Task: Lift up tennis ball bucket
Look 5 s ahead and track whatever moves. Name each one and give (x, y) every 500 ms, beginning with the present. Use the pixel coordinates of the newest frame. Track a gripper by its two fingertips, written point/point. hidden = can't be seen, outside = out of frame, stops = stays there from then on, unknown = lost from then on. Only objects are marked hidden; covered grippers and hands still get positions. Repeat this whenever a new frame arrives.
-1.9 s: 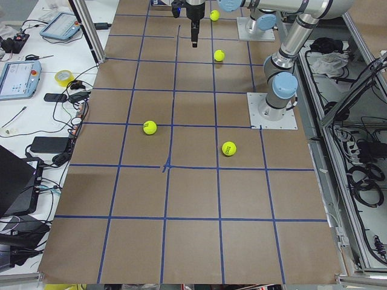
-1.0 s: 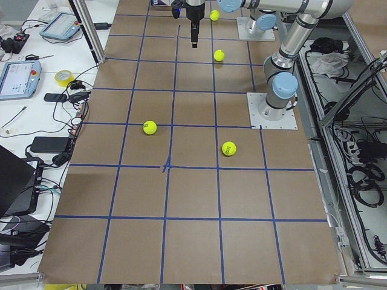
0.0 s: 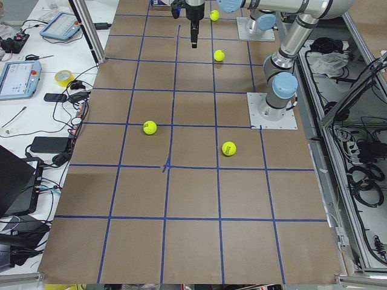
robot's right gripper: outside outside outside outside (165, 4)/outside (163, 1)/outside (164, 2)/outside (165, 7)/outside (166, 10)/(167, 3) (166, 7)/(166, 3) (161, 6)/(161, 2)

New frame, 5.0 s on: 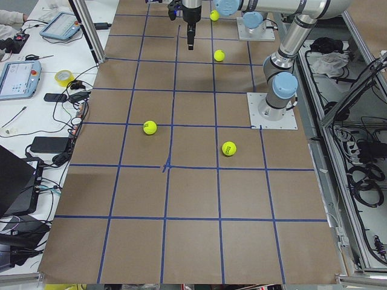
white and blue tennis ball can: (157, 0) (152, 17) (148, 33) (145, 48) (147, 58) (150, 68) (154, 71) (150, 72) (144, 71) (139, 71) (132, 71)
robot's left gripper: (191, 51)/(192, 39) (190, 53)/(191, 41) (188, 60)/(188, 47) (186, 62)/(187, 49) (186, 63)/(187, 50) (186, 63)/(187, 50) (186, 63)/(187, 49) (185, 64)/(186, 50) (182, 64)/(183, 49) (167, 65)/(168, 49) (152, 68)/(153, 51)
robot's right gripper: (161, 6)/(161, 2) (152, 16)/(151, 12) (147, 35)/(144, 30) (150, 58)/(143, 52) (151, 65)/(143, 61) (154, 70)/(145, 68) (158, 74)/(148, 72) (159, 68)/(145, 65) (161, 51)/(147, 46) (164, 27)/(152, 16) (169, 2)/outside

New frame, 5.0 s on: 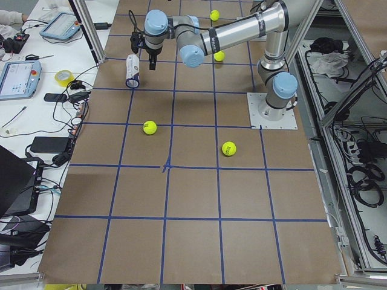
white and blue tennis ball can: (132, 71) (132, 71) (132, 71) (132, 71) (132, 71) (131, 70) (131, 69) (132, 68) (138, 65) (144, 63) (148, 64)
robot's left gripper: (152, 68)/(153, 51) (138, 73)/(139, 57) (131, 78)/(131, 61) (135, 81)/(131, 66) (135, 85)/(130, 70) (134, 83)/(129, 69) (133, 78)/(130, 72) (130, 69)/(129, 68) (129, 54)/(129, 54) (141, 52)/(141, 52) (150, 55)/(150, 55)
robot's right gripper: (169, 2)/outside outside outside outside outside stops

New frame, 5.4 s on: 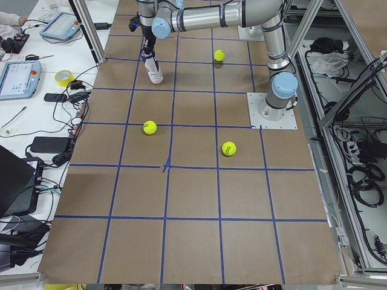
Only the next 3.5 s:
robot's left gripper: (152, 55)/(152, 55) (151, 56)/(152, 54) (151, 53)/(155, 45) (157, 41)/(162, 30) (169, 45)/(173, 33) (178, 49)/(179, 37) (181, 53)/(182, 41) (181, 54)/(182, 41)

